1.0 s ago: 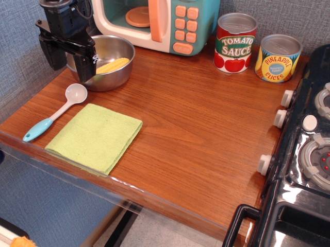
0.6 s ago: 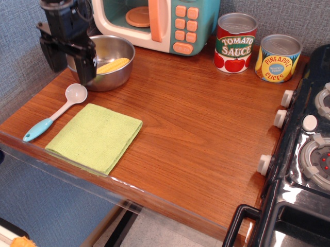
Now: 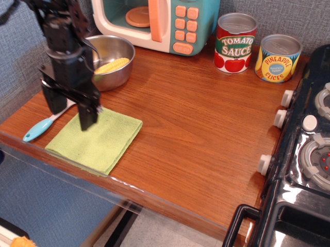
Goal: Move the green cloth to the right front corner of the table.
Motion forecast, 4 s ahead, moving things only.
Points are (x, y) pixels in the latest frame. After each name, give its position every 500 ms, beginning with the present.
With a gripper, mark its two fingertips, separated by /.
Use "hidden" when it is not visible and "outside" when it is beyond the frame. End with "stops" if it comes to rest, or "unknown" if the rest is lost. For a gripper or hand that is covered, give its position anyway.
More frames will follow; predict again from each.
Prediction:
green cloth: (95, 138) (95, 138) (99, 140) (163, 165) (200, 183) (197, 175) (195, 167) stops
black robot gripper: (57, 112)/(87, 129) (63, 131)/(93, 146) (68, 137)/(98, 152) (130, 157)/(159, 180) (167, 175)/(197, 200) (170, 145)/(205, 168) (173, 115)/(212, 136) (167, 110)/(206, 131) (164, 107)/(202, 128)

